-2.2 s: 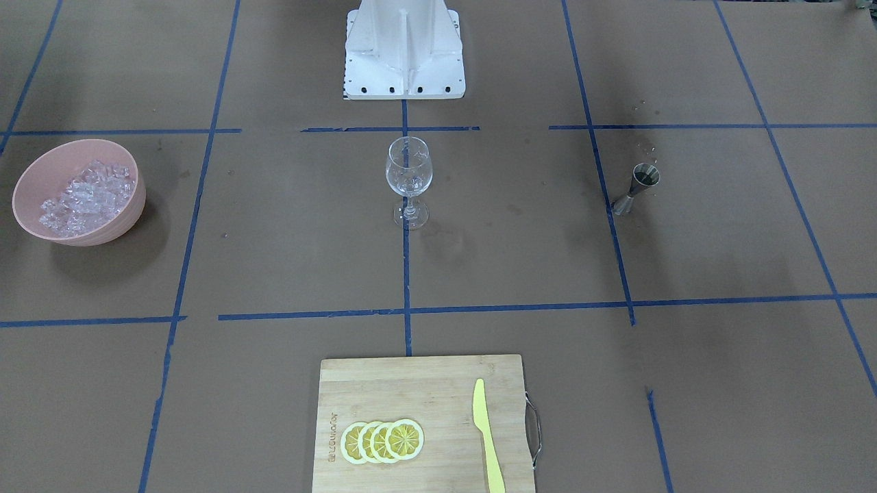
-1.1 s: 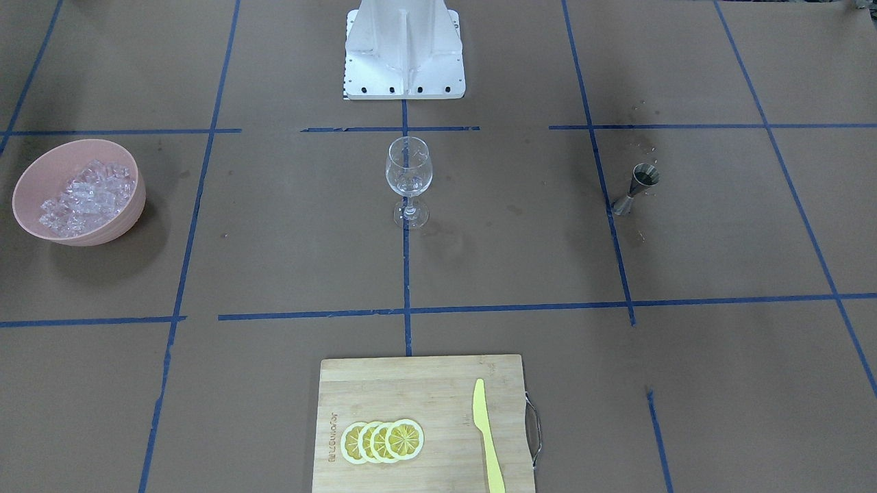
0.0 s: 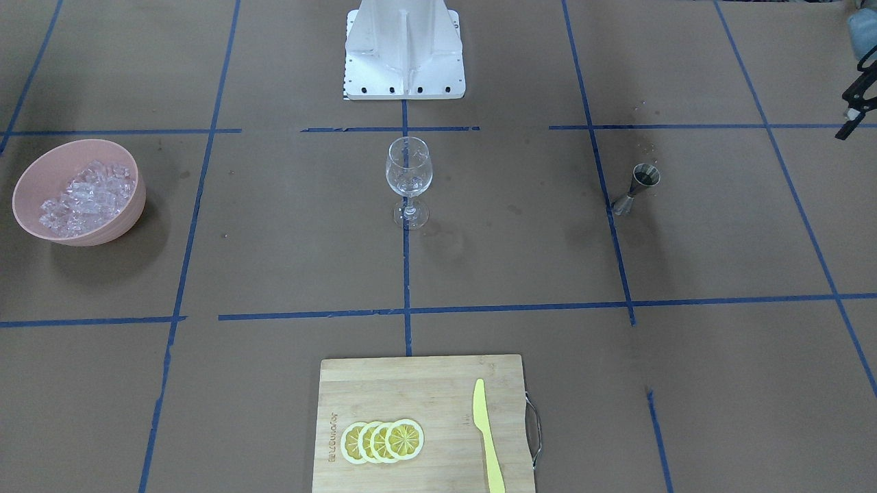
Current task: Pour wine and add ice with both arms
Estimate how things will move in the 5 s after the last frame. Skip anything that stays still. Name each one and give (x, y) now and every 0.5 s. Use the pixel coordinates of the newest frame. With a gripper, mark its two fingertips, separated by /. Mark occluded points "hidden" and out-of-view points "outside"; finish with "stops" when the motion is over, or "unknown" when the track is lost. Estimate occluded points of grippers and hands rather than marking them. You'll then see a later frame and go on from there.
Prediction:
robot's left gripper: outside/(840, 142) (796, 194)/(741, 168) (738, 197)/(682, 180) (694, 185)/(642, 175) (676, 186)/(628, 178) (662, 195)/(616, 187) (656, 198)/(614, 192) (645, 202)/(623, 199) (642, 202)/(623, 199) (639, 202)/(626, 200) (639, 195)/(628, 193)

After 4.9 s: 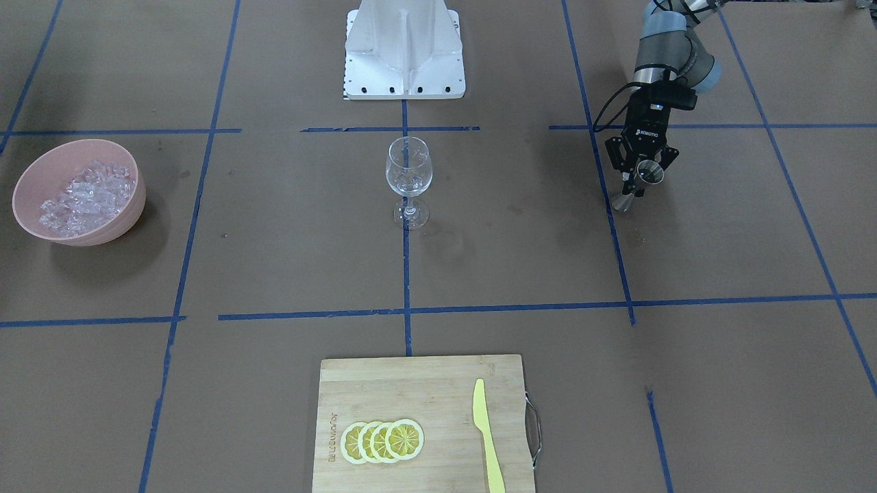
steel jigger: (637, 186) (618, 176) (586, 170) (532, 171) (482, 172) (467, 168) (451, 163) (447, 161) (449, 159) (451, 158) (460, 156)
robot's left gripper: (638, 198)/(627, 196) (630, 187)/(619, 184) (590, 183)/(579, 180) (537, 191)/(526, 189) (485, 187)/(474, 184) (466, 180)/(455, 179) (456, 176)/(448, 176) (446, 170)/(440, 172) (452, 168)/(449, 171) stops

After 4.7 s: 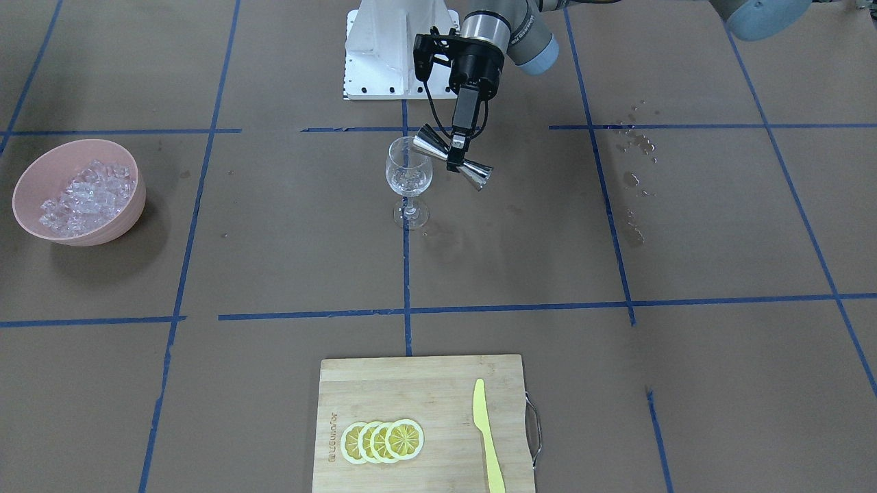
steel jigger: (452, 157) (467, 155) (481, 153) (495, 151) (559, 146) (627, 141) (662, 145) (655, 160) (649, 176) (644, 184) (641, 193)
robot's left gripper: (454, 166)/(454, 171) (455, 165)/(455, 170) (460, 160)/(458, 165) (494, 159)/(490, 165) (589, 158)/(582, 163) (653, 142)/(641, 142) (671, 151)/(659, 148) (667, 170)/(655, 166) (647, 189)/(637, 185) (644, 201)/(634, 196) (637, 214)/(627, 210)

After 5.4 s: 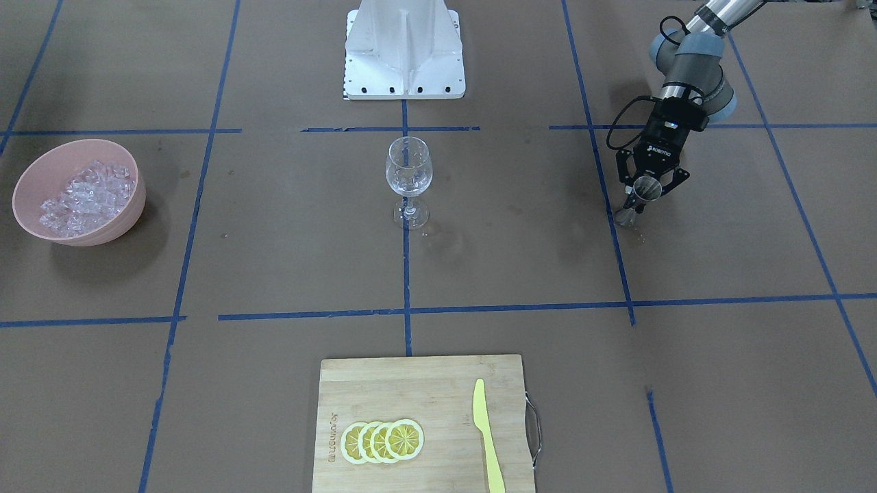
robot's left gripper: (637, 213)/(627, 210) (636, 213)/(626, 210) (635, 213)/(624, 209) (637, 213)/(622, 208) (641, 214)/(620, 205) (666, 214)/(621, 198) (685, 210)/(634, 191) (751, 244)/(691, 227) outside/(861, 281) outside outside
robot's right gripper: outside outside outside outside outside outside outside outside outside outside (40, 168)/outside

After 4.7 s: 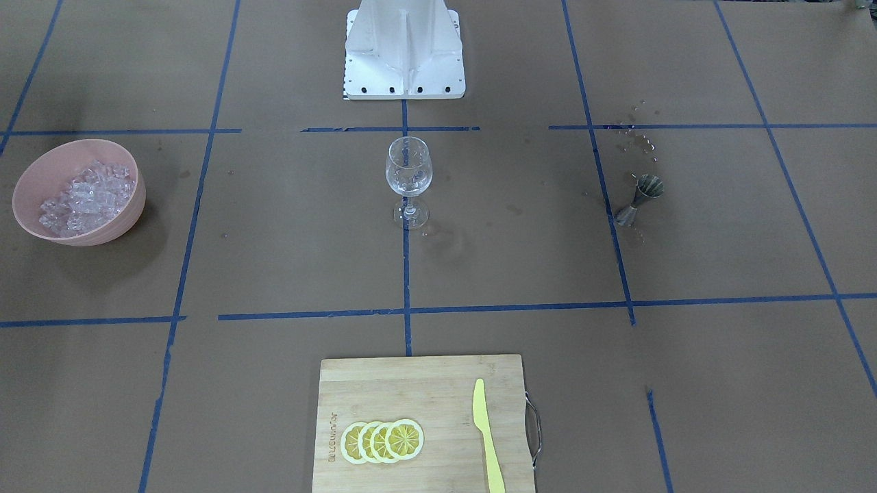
clear ice cube: (84, 189) (84, 189) (84, 189) (84, 189) (85, 188) (88, 185) (110, 177) (195, 158) (288, 136) (348, 132) (392, 136)
robot's right gripper: outside (81, 179)/(28, 187) (115, 183)/(71, 187) (112, 187)/(69, 191) (106, 193)/(75, 197) (102, 190)/(88, 192) (120, 181)/(105, 183) (177, 173)/(161, 176) (296, 136)/(279, 138) (376, 135)/(358, 136) (410, 140)/(393, 140)

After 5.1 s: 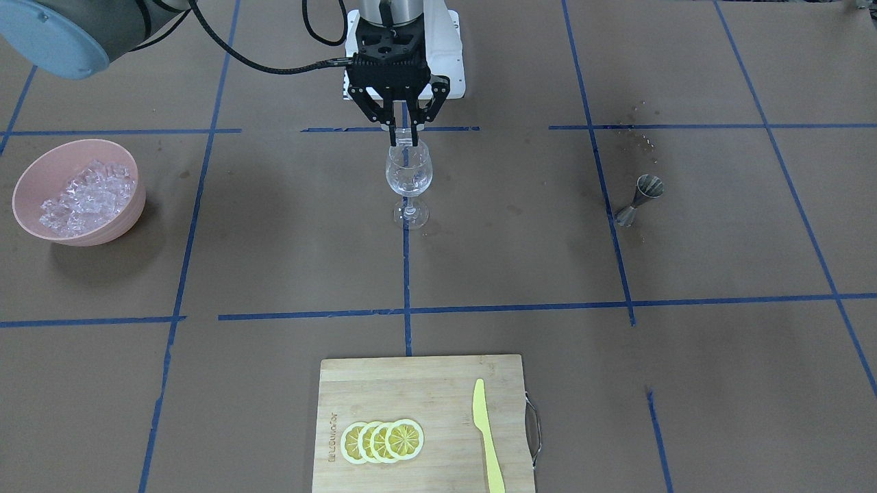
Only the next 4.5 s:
clear ice cube: (404, 137) (408, 138) (408, 155) (408, 174) stops
robot's right gripper: (416, 141)/(399, 141) (421, 143)/(405, 143) (424, 143)/(400, 144) (440, 135)/(383, 136) (388, 150)/(328, 152) (247, 195)/(181, 203) (24, 222)/outside outside outside outside

